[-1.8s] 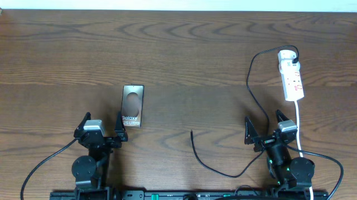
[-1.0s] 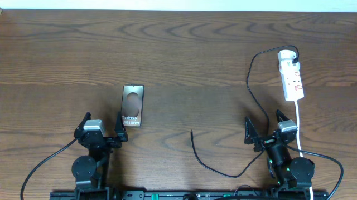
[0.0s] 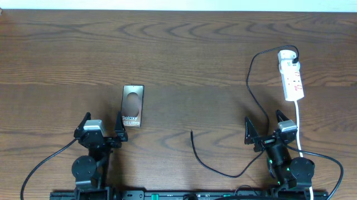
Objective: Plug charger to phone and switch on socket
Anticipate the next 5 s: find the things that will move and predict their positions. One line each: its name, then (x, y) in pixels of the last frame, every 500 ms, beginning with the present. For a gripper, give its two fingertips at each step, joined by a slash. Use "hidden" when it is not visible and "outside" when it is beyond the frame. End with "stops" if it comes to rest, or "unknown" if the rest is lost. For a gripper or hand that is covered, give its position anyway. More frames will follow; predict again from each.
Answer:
robot's left gripper: (93, 114)/(120, 113) (93, 114)/(120, 113) (93, 114)/(120, 113) (92, 107)/(121, 109) (81, 54)/(113, 52) (99, 68)/(123, 64) (112, 83)/(137, 80) (115, 91)/(140, 91) (118, 99)/(143, 98) (123, 103)/(147, 104) (124, 104)/(147, 105)

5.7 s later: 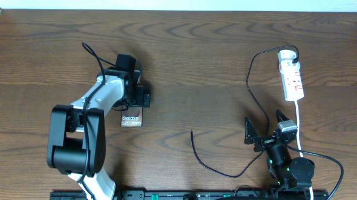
robot's left gripper: (123, 102)/(147, 103) (120, 106)/(145, 106) (120, 108)/(145, 109) (120, 110)/(144, 110) (120, 108)/(144, 108) stops

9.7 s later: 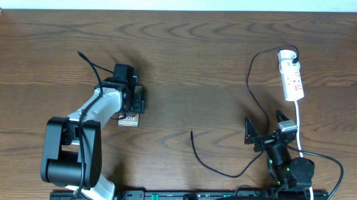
Galaxy smartphone: (130, 106) (130, 106) (130, 106) (131, 104) (135, 101) (143, 103) (157, 104) (166, 105) (169, 106) (162, 109) (145, 115)
robot's left gripper: (122, 107)/(140, 107) (122, 107)/(140, 107) (122, 107)/(140, 107) (123, 106)/(141, 107) (126, 102)/(145, 102) (135, 108)/(152, 101) (154, 112)/(164, 95) (167, 115)/(171, 94) (171, 116)/(173, 94) (161, 116)/(165, 96) (136, 126)/(142, 107)

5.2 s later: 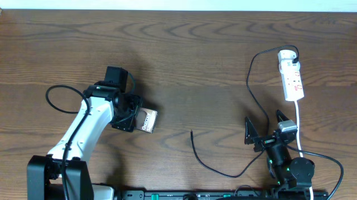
Galaxy smartphone: (138, 117) (137, 113) (136, 109) (136, 110) (135, 111) (138, 111) (141, 111) (144, 111) (147, 111) stops
robot's left gripper: (133, 126)/(140, 107) (133, 125)/(139, 106) (133, 117)/(138, 98) (133, 120)/(137, 101) (134, 120)/(136, 101) (135, 120)/(137, 101) (142, 121)/(143, 101) (145, 121)/(146, 101) (145, 121)/(146, 101) (148, 121)/(150, 101) (148, 121)/(149, 101)
robot's right gripper: (247, 117)/(275, 111) (240, 122)/(265, 113) (231, 99)/(250, 94) (192, 80)/(196, 83) (159, 100)/(168, 102) (147, 107)/(159, 107) (145, 110)/(157, 109) (143, 111)/(155, 111) (142, 112)/(153, 111) (141, 113)/(151, 113) (143, 113)/(150, 113)

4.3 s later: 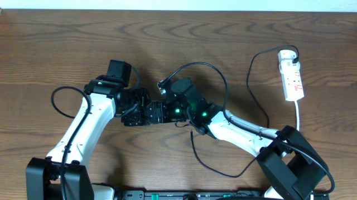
Galaxy smartphone: (149, 111) (149, 111) (149, 111) (148, 111) (149, 110) (154, 105) (172, 88) (171, 70) (170, 63) (168, 63) (166, 64)
robot's left gripper: (148, 121)/(149, 101) (148, 121)/(150, 101) (148, 121)/(149, 101) (147, 121)/(148, 101) (147, 123)/(149, 99) (149, 119)/(152, 93) (150, 100)/(154, 73) (149, 72)/(156, 49) (148, 68)/(155, 46) (146, 68)/(151, 45) (148, 65)/(151, 44)
robot's right gripper: (141, 114)/(151, 113) (142, 113)/(150, 113) (146, 112)/(149, 112) (148, 112)/(149, 112) (148, 112)/(148, 112) (152, 107)/(153, 107) (171, 88)/(172, 88) (171, 66)/(171, 67) (169, 60)/(168, 60) (160, 60)/(160, 61) (158, 60)/(158, 61)

